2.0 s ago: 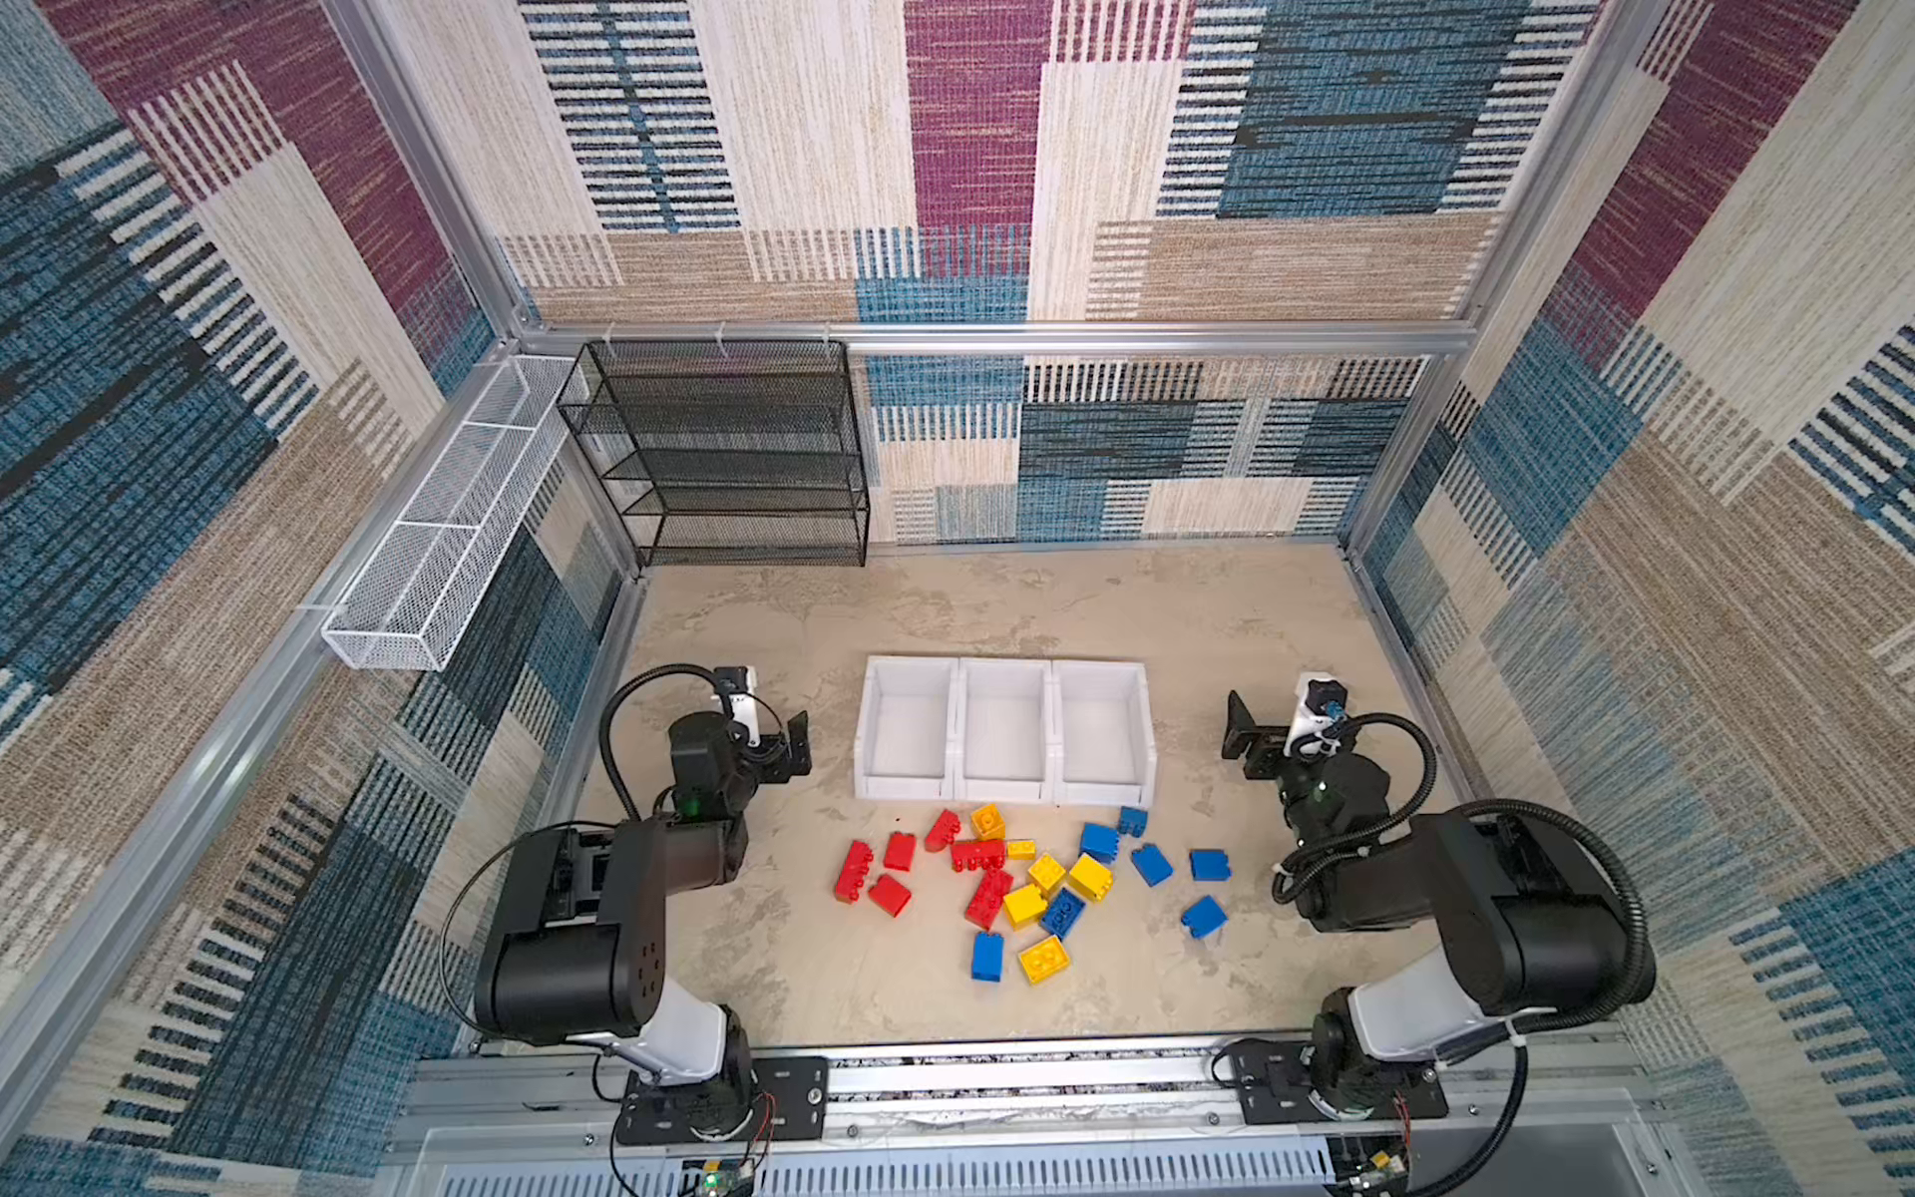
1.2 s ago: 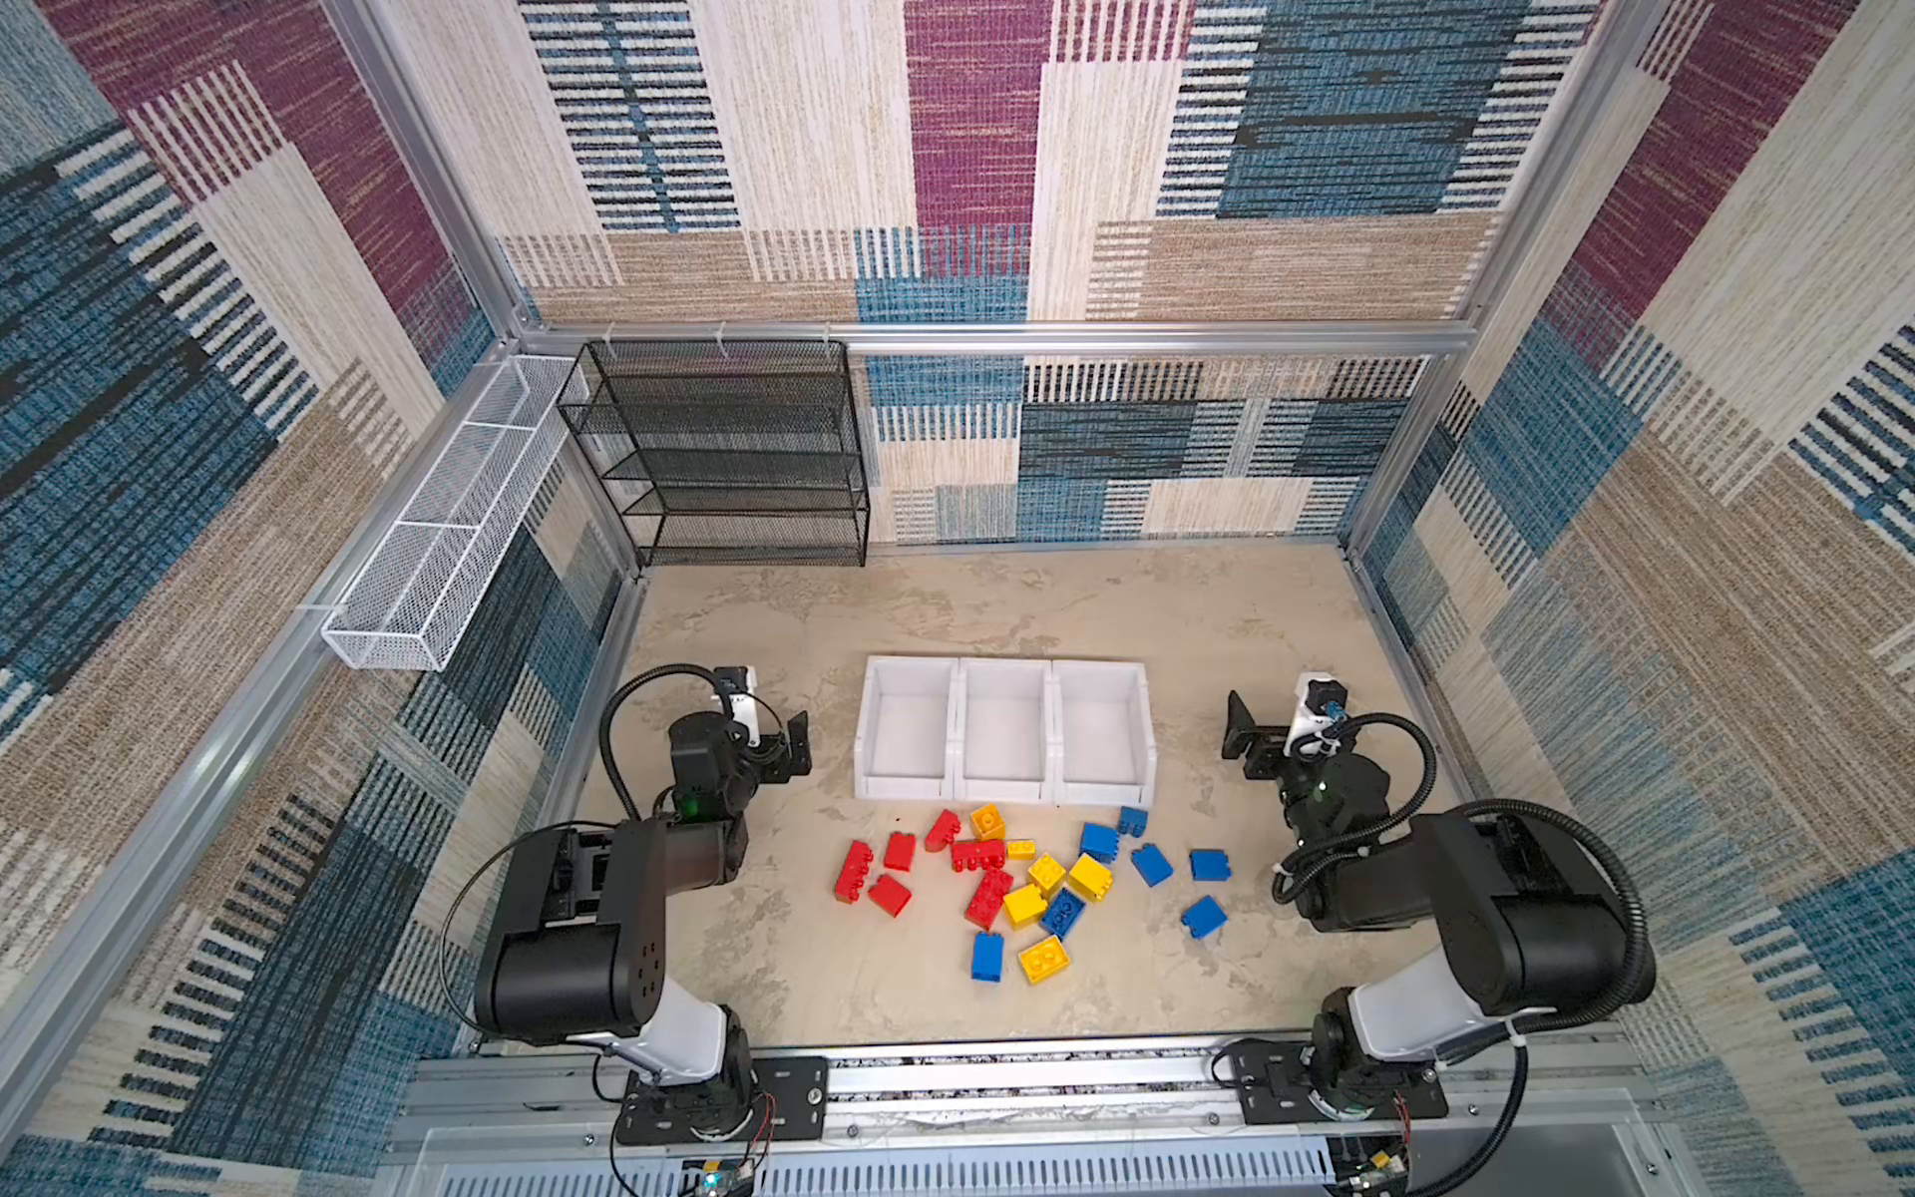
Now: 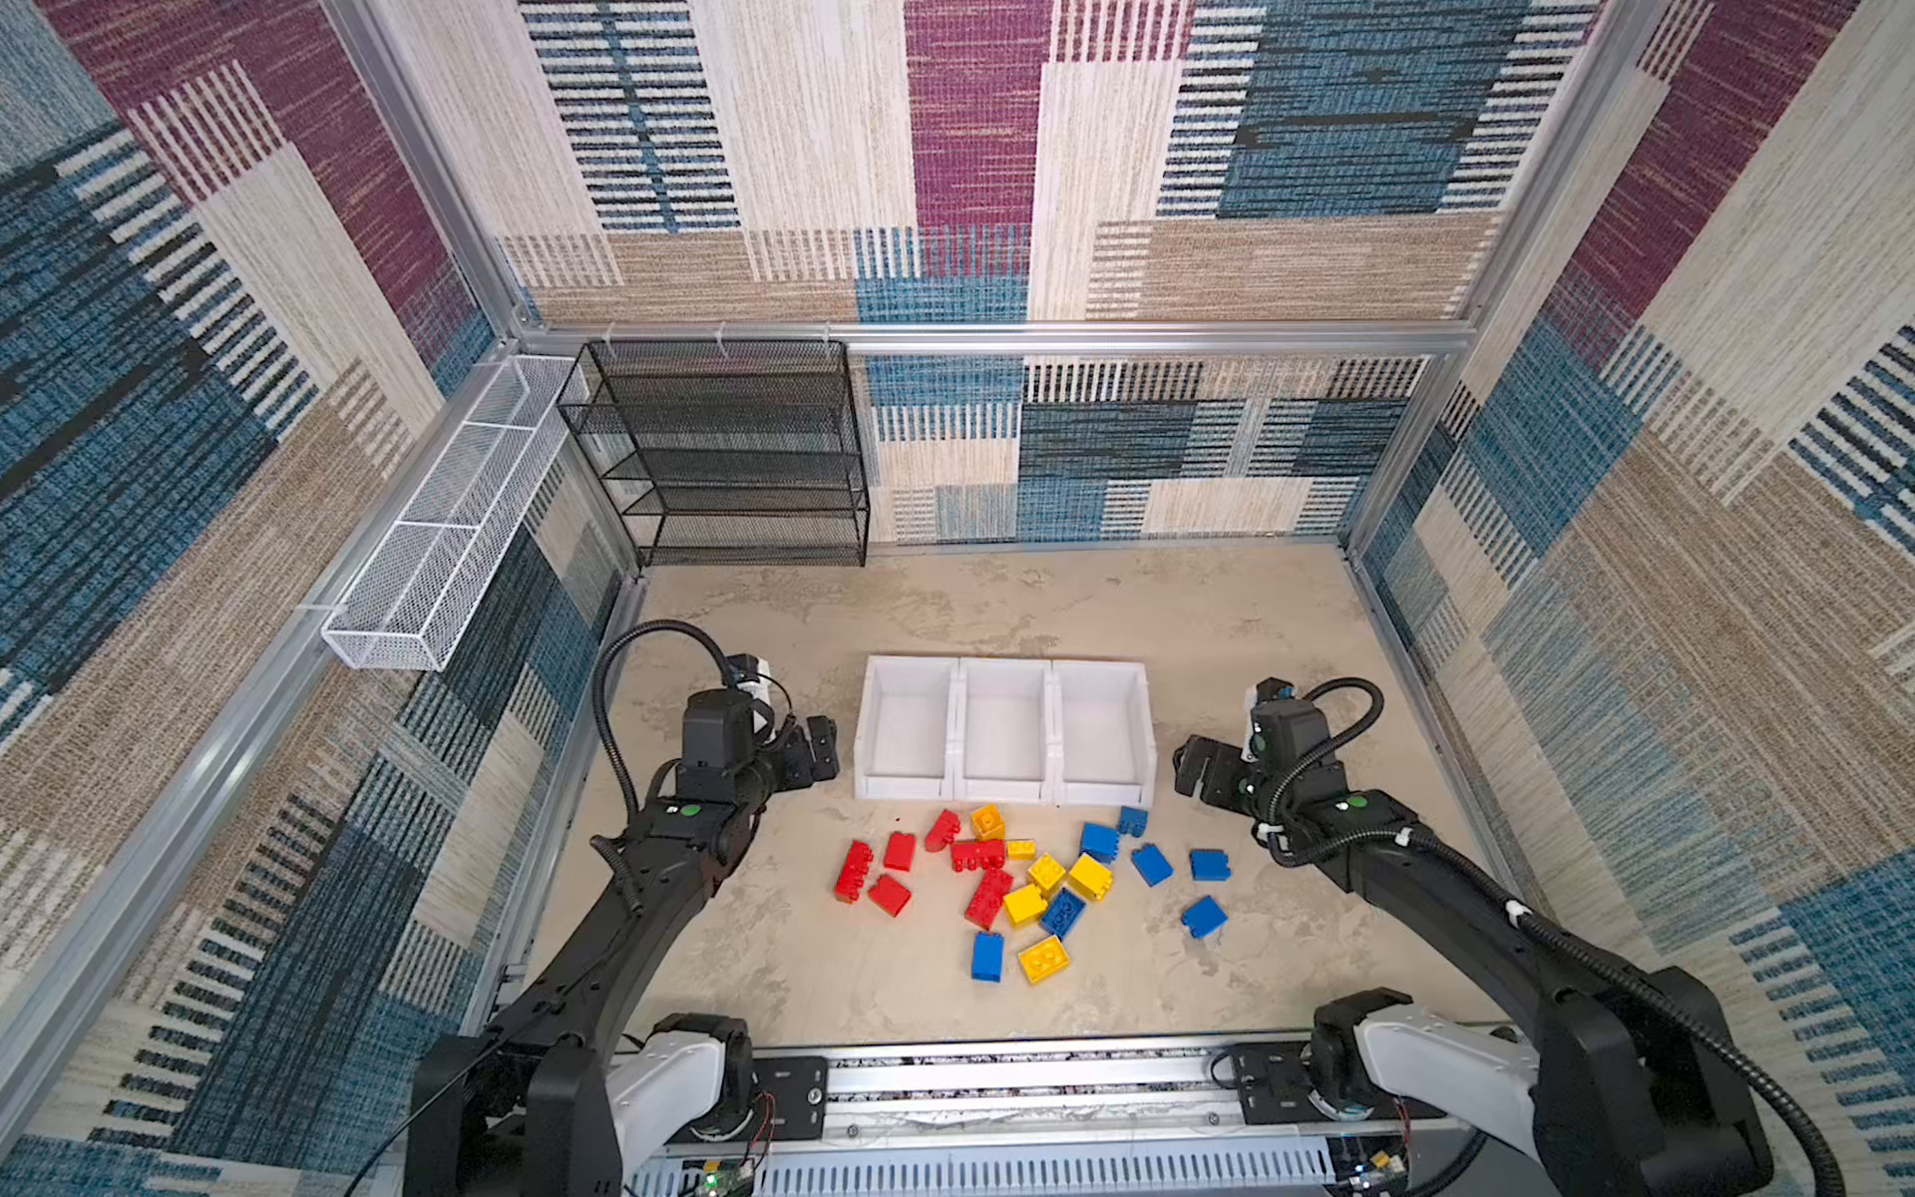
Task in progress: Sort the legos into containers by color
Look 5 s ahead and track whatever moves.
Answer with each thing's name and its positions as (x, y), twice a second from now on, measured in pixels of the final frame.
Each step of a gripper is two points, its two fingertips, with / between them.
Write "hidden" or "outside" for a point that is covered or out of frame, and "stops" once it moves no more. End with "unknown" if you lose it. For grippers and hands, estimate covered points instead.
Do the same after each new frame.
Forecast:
blue square brick: (1209, 865) (1209, 865) hidden hidden hidden hidden hidden (1017, 745) stops
robot's left gripper: (760, 739)/(832, 727) (820, 782)/(888, 771) (828, 791)/(894, 782) (829, 791)/(894, 782) (816, 788)/(885, 778) (815, 789)/(883, 779) (813, 800)/(880, 789) (818, 805)/(883, 795) (824, 845)/(879, 843) (838, 865)/(868, 865) (855, 859)/(872, 860)
robot's right gripper: (1177, 756)/(1245, 777) (1174, 844)/(1234, 865) (1185, 854)/(1232, 870) (1195, 859)/(1228, 870) (1181, 785)/(1214, 796) (1084, 683)/(1115, 687) (994, 718)/(1024, 715) (985, 710)/(1028, 707) (1025, 721)/(1071, 722) (1044, 726)/(1090, 730) (1052, 725)/(1097, 730)

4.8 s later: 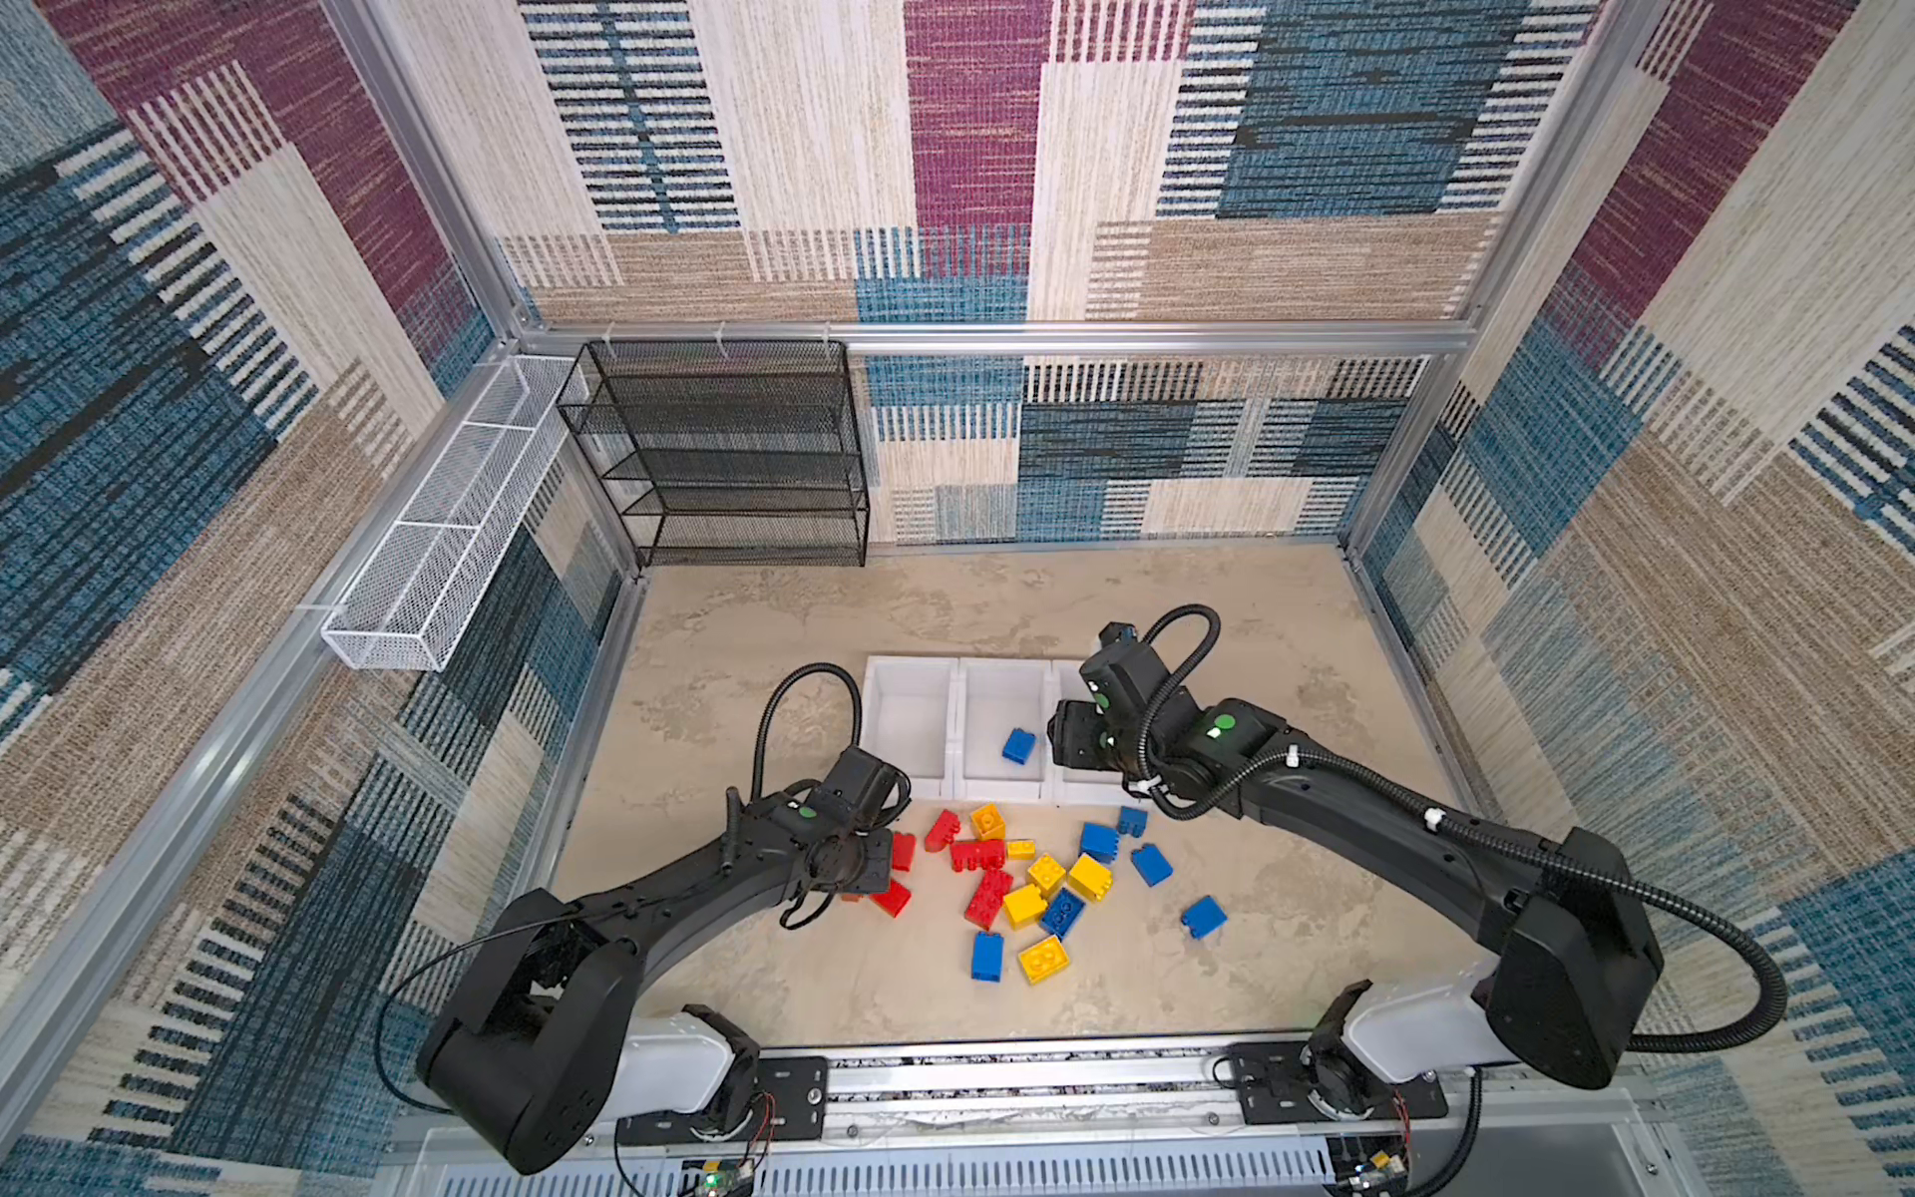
long red brick: (853, 871) hidden (916, 739) stops
yellow square brick: (1047, 874) (1047, 874) (1047, 874) (1047, 874) hidden hidden hidden hidden hidden (1116, 757) (1116, 757)
robot's left gripper: (853, 866)/(869, 867) (882, 788)/(899, 789) (908, 721)/(923, 723) (895, 720)/(933, 723) (859, 766)/(901, 767) (838, 816)/(880, 812) (838, 817)/(880, 812) (837, 814)/(880, 809) (843, 822)/(884, 816) (839, 838)/(880, 831) (854, 867)/(901, 864)
robot's right gripper: (1049, 728)/(1095, 732) (1057, 722)/(1101, 727) (1077, 744)/(1121, 750) (1079, 788)/(1121, 792) (1036, 840)/(1076, 834) (1021, 874)/(1058, 864) (1038, 872)/(1061, 865) (1046, 808)/(1070, 803) (1093, 741)/(1117, 738) (1082, 733)/(1122, 728) (1087, 713)/(1130, 711)

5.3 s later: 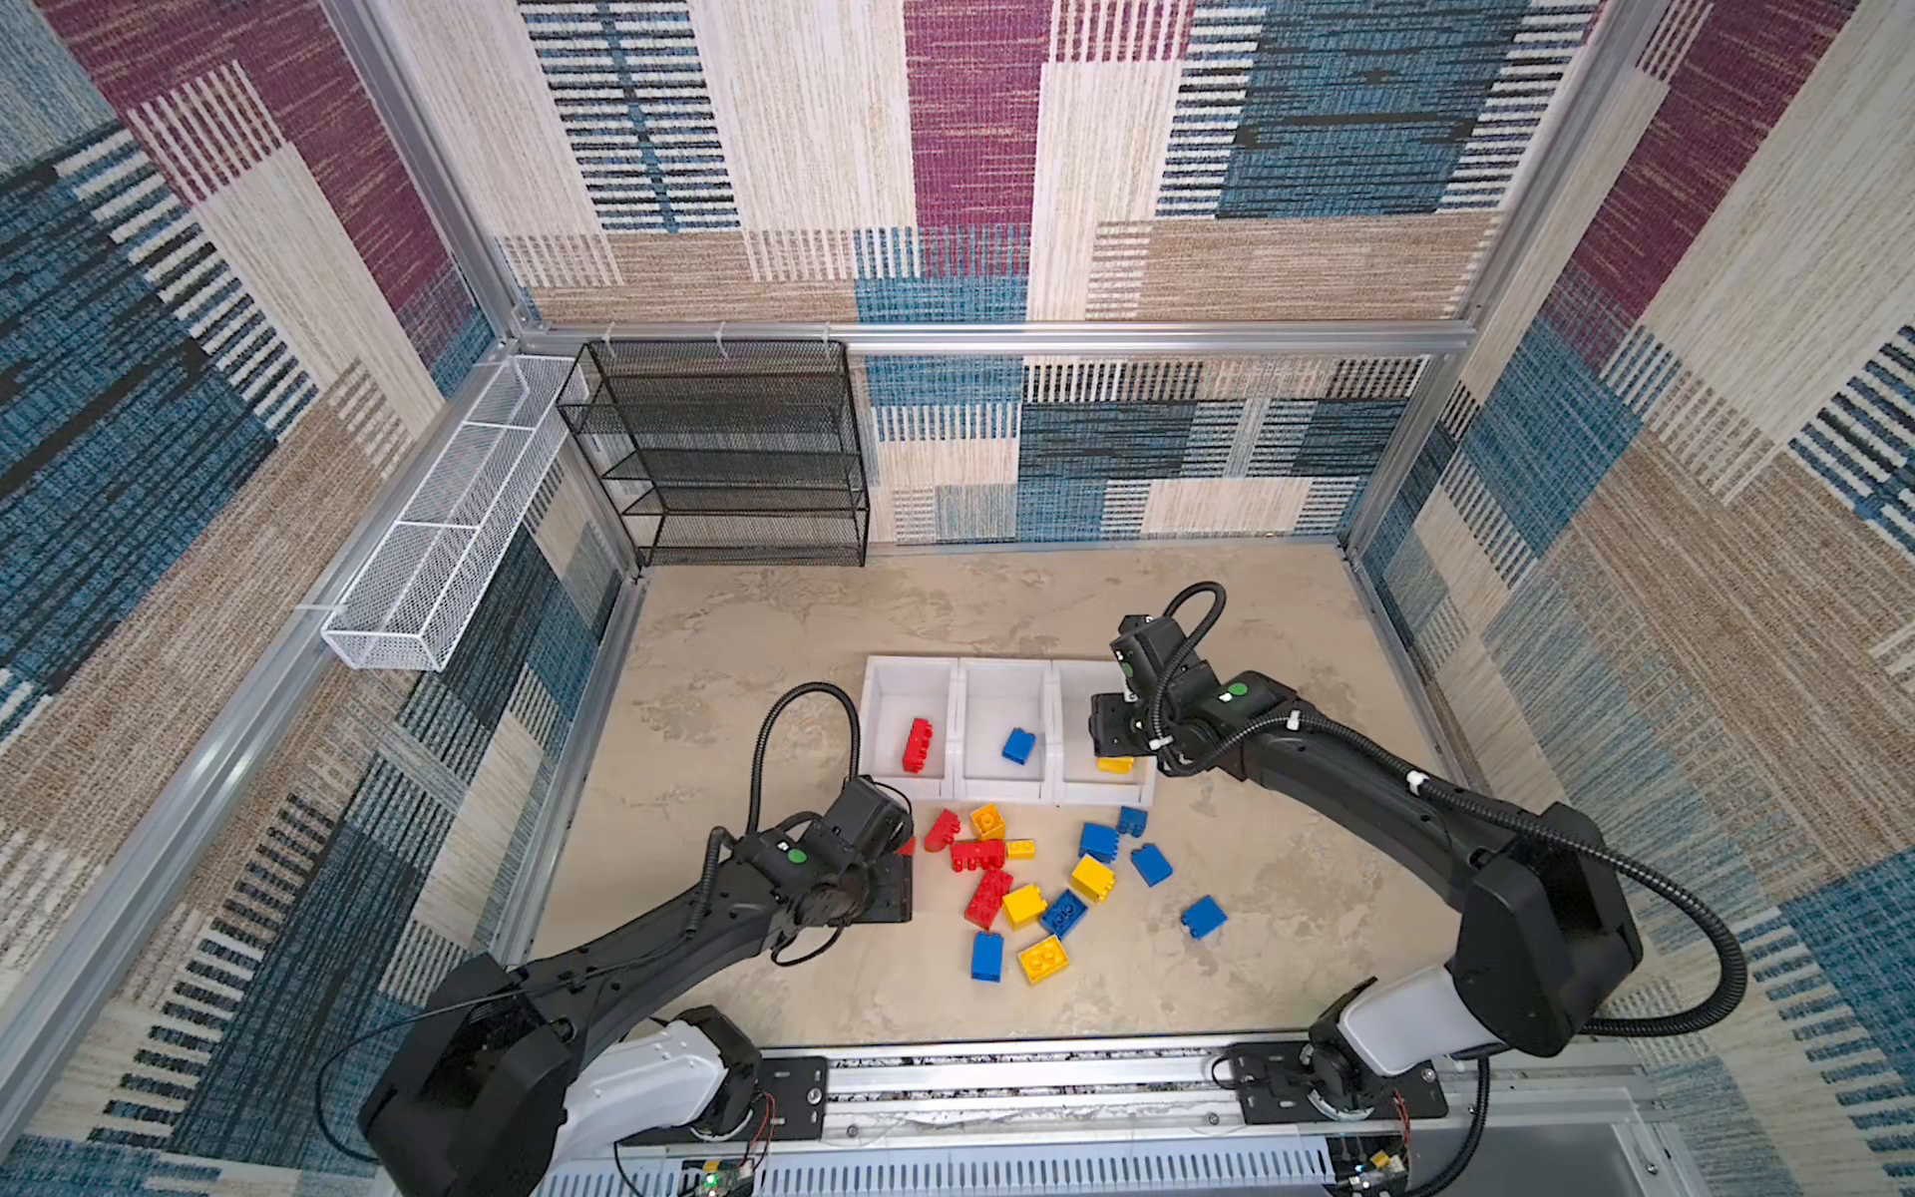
red square brick: hidden (889, 895) (889, 895) hidden hidden hidden hidden (886, 757) stops
robot's left gripper: (857, 893)/(909, 891) (859, 889)/(910, 883) (861, 897)/(892, 892) (853, 909)/(892, 904) (873, 898)/(896, 896) (894, 754)/(917, 753) (881, 732)/(916, 732) (872, 728)/(914, 727) (832, 794)/(876, 790) (821, 818)/(866, 811) (818, 834)/(861, 825)
robot's right gripper: (1091, 725)/(1134, 724) (1095, 742)/(1138, 741) (1098, 751)/(1139, 751) (1097, 754)/(1138, 754) (1100, 752)/(1139, 753) (1107, 745)/(1146, 746) (1115, 761)/(1154, 763) (1115, 759)/(1154, 761) (1105, 770)/(1143, 771) (1061, 819)/(1098, 816) (1064, 854)/(1102, 851)

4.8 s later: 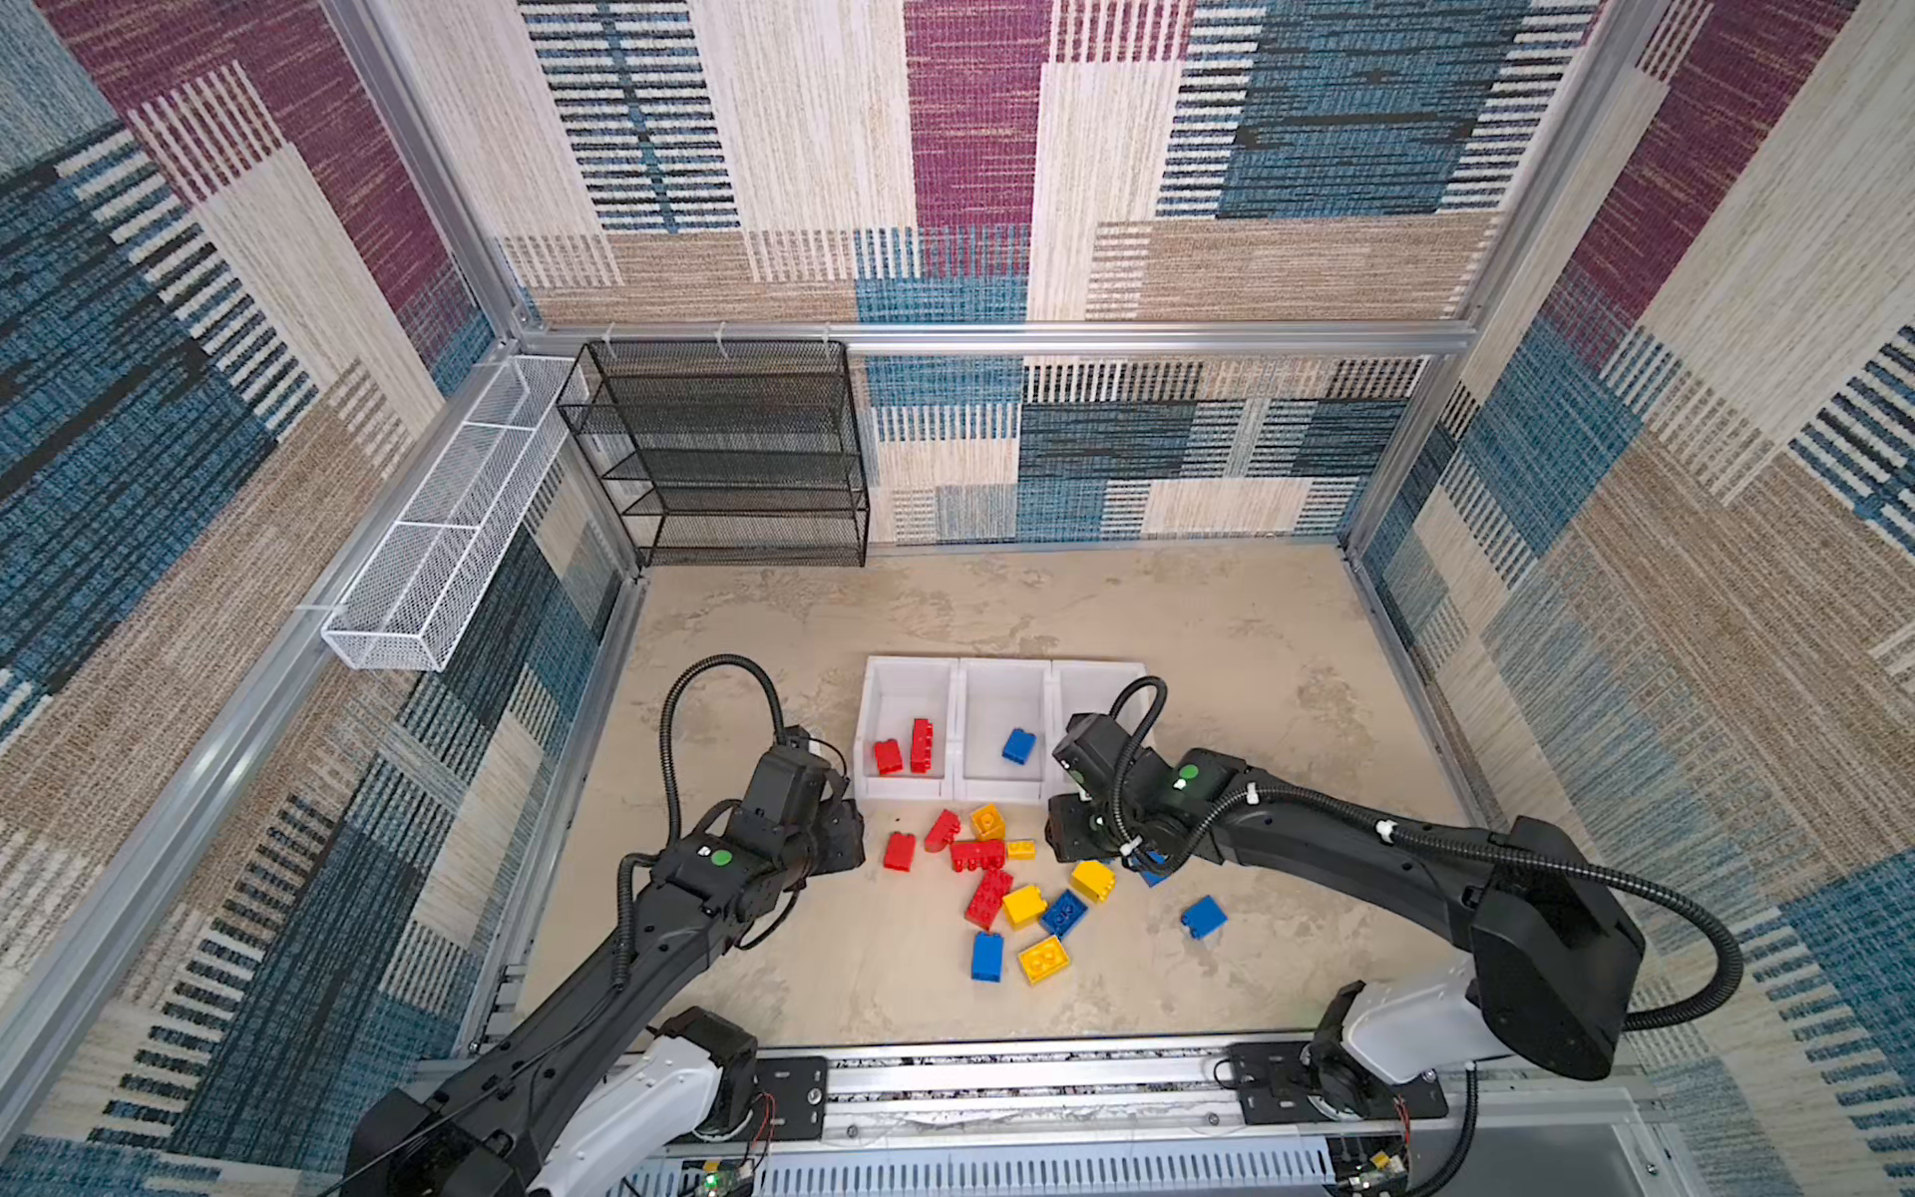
yellow square brick: (1092, 880) (1092, 880) (1092, 880) hidden hidden hidden (1080, 745) stops
robot's left gripper: (817, 831)/(861, 823) (823, 833)/(867, 824) (826, 837)/(869, 828) (825, 838)/(868, 828) (825, 839)/(868, 830) (830, 847)/(872, 838) (842, 861)/(883, 852) (862, 868)/(904, 863) (904, 867)/(947, 870) (941, 880)/(981, 891) (965, 893)/(1000, 907)
robot's right gripper: (1047, 836)/(1085, 833) (1069, 867)/(1107, 863) (1071, 875)/(1111, 869) (1078, 879)/(1104, 874) (1069, 830)/(1094, 826) (1091, 727)/(1115, 726) (1066, 723)/(1102, 722) (1070, 721)/(1107, 721) (1084, 735)/(1123, 736) stops

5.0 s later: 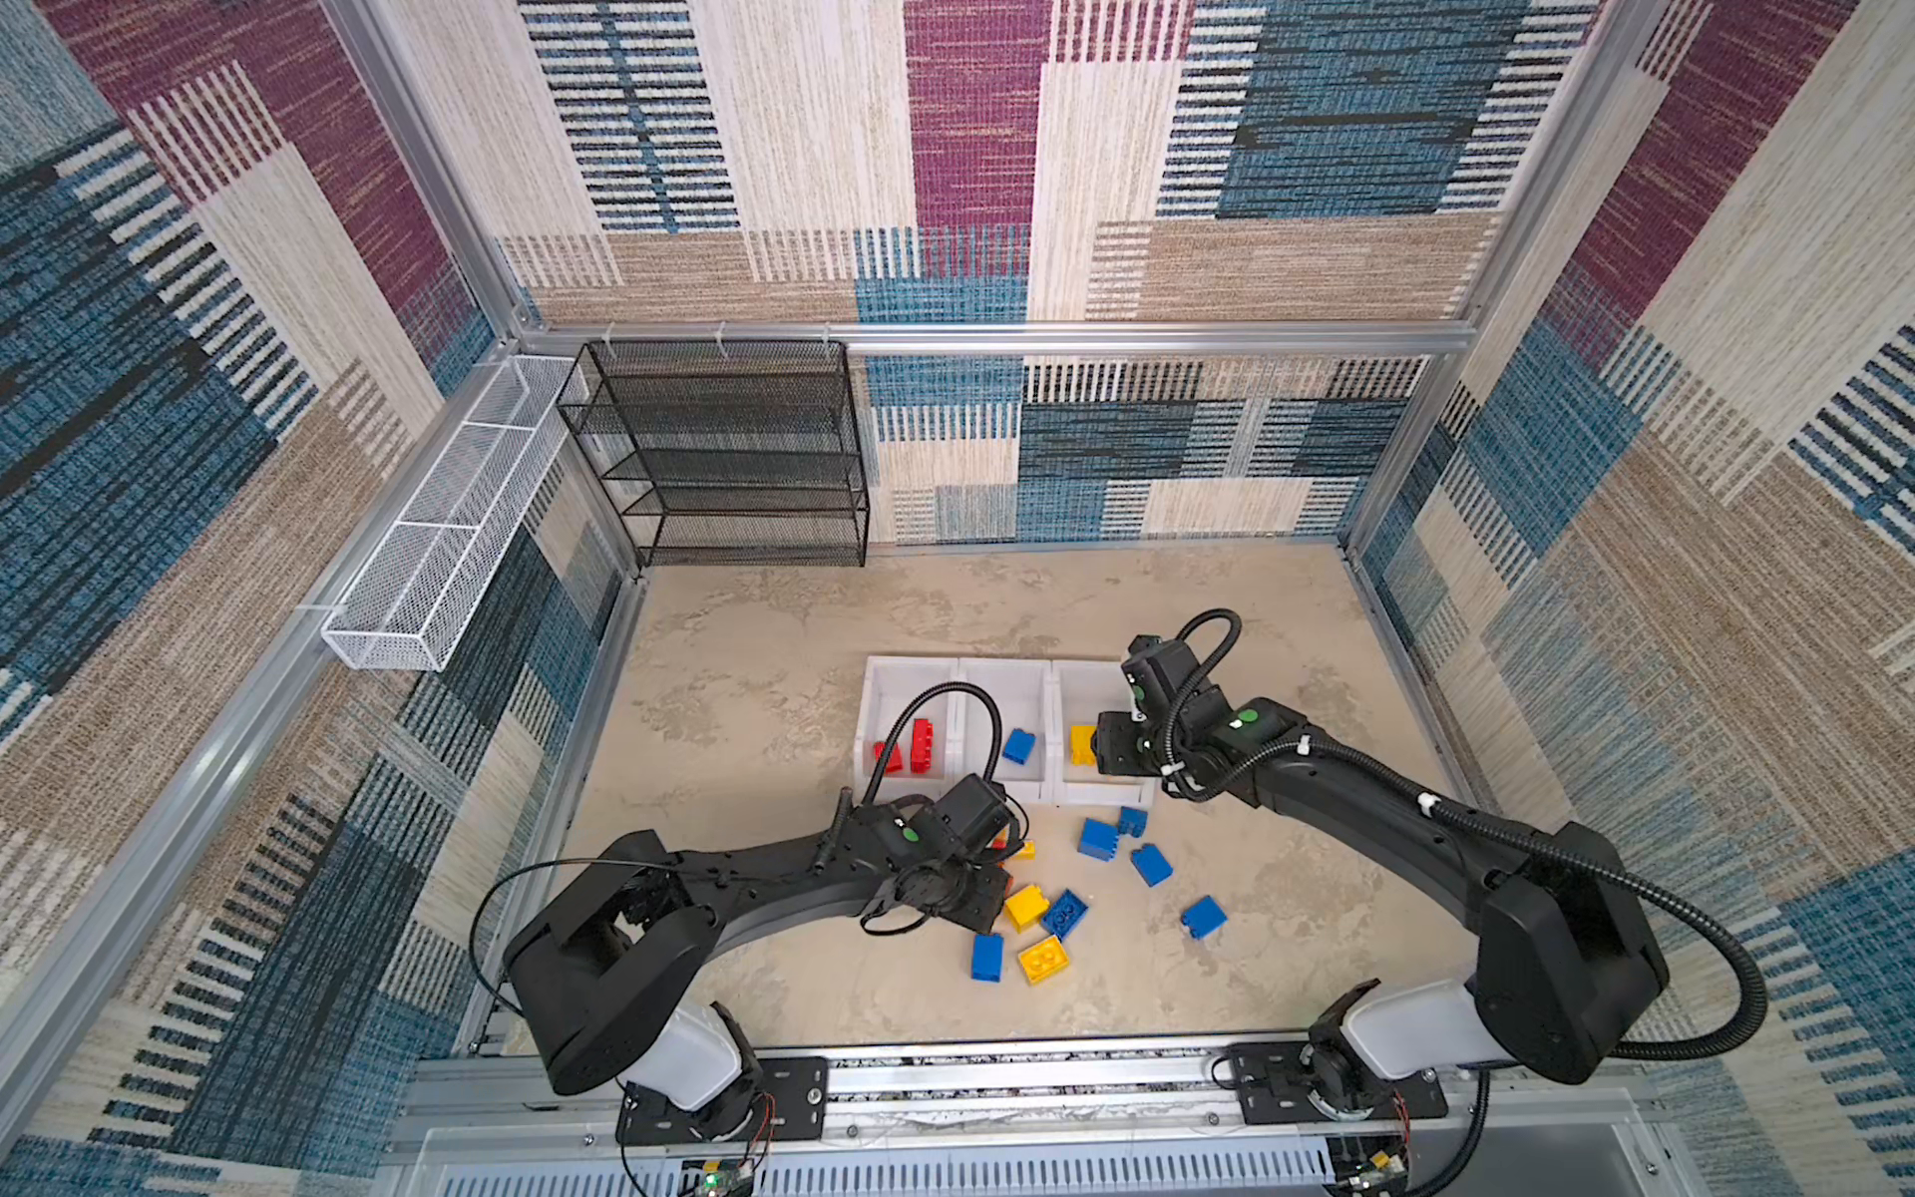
robot's left gripper: (965, 893)/(1000, 907) (990, 899)/(1010, 909) (991, 855)/(1012, 865) (899, 726)/(920, 728) (895, 709)/(924, 711) (881, 709)/(919, 713) (853, 761)/(893, 762) (835, 792)/(878, 789) (832, 810)/(874, 805) stops
robot's right gripper: (1093, 743)/(1132, 745) (1096, 744)/(1135, 746) (1101, 740)/(1139, 743) (1104, 744)/(1142, 746) (1109, 751)/(1147, 754) (1112, 754)/(1150, 757) (1092, 776)/(1130, 777) (998, 804)/(1034, 798) (971, 819)/(1007, 811) stops

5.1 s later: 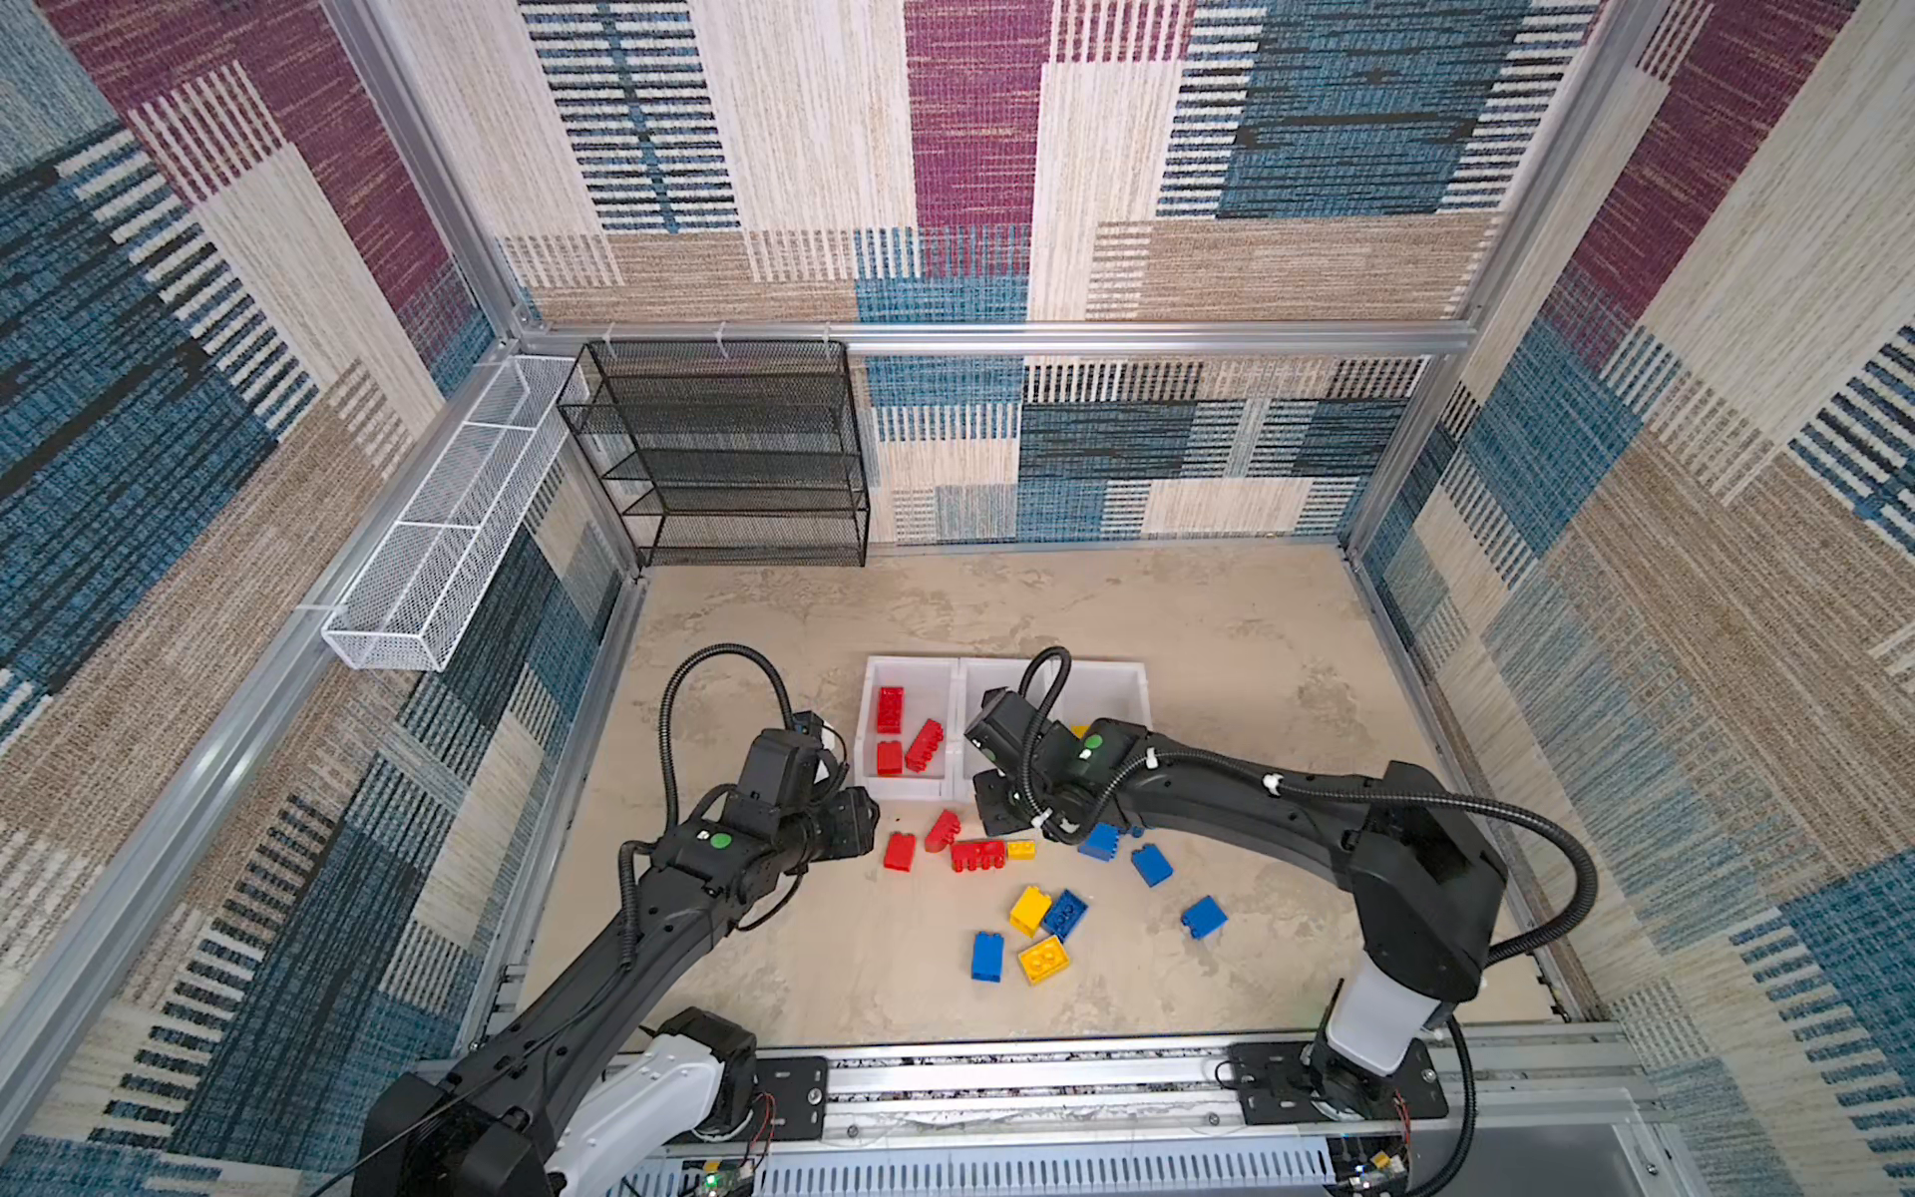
long red brick: (978, 853) (978, 853) (978, 853) (978, 853) (978, 853) (978, 853) (978, 856) hidden hidden (922, 715) (922, 715)
robot's left gripper: (835, 817)/(877, 811) (840, 818)/(880, 812) (846, 820)/(887, 815) (860, 820)/(900, 816) (947, 811)/(983, 829) (978, 832)/(1003, 864) (984, 851)/(994, 867) (984, 821)/(994, 834) (892, 711)/(906, 715) (902, 683)/(929, 689) (889, 699)/(921, 705)
robot's right gripper: (982, 807)/(1006, 802) (1086, 724)/(1110, 723) (1106, 702)/(1128, 702) (1095, 690)/(1136, 690) (1110, 703)/(1152, 705) (1128, 724)/(1172, 727) (1134, 727)/(1175, 731) (1137, 726)/(1178, 730) (1138, 728)/(1178, 732) (1141, 736)/(1182, 742) (1147, 760)/(1188, 766)

